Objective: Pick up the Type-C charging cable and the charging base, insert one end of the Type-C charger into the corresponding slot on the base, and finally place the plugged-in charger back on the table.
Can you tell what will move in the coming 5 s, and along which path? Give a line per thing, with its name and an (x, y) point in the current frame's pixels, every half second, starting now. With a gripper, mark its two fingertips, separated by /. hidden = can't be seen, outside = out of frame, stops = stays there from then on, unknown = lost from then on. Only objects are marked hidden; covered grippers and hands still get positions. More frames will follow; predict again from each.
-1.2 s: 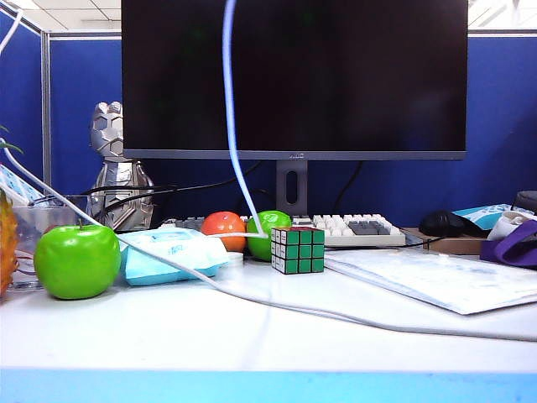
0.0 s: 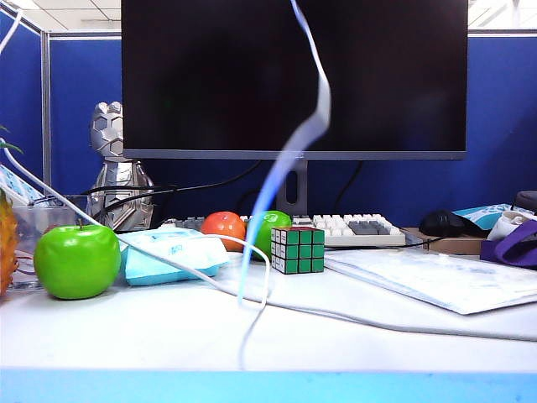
white charging base: hidden hidden (302, 238) (306, 276) (310, 281) (310, 281) (312, 282) (316, 282) (316, 282) (312, 282) (311, 282)
white Type-C cable: (270, 189) (312, 252) (355, 316) (335, 288) (334, 296) (334, 296) (336, 296) (339, 296) (339, 296) (336, 296) (335, 296)
robot's left gripper: outside (298, 127)/(324, 113) (302, 253)/(328, 249) (302, 296)/(347, 292) (305, 210)/(340, 199) outside outside outside outside (22, 55)/(22, 53) (55, 90)/(55, 88)

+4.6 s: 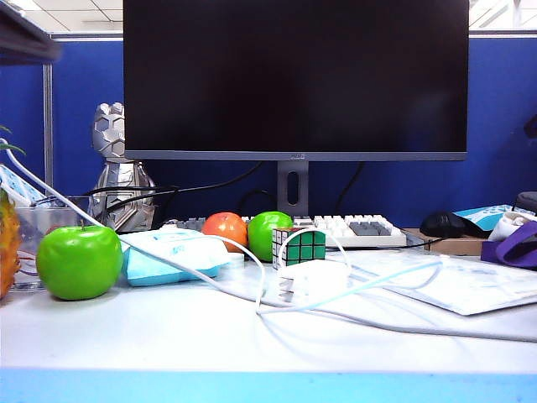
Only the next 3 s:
robot's left gripper: (36, 65)/(36, 63) (51, 109)/(52, 108) outside outside outside outside outside

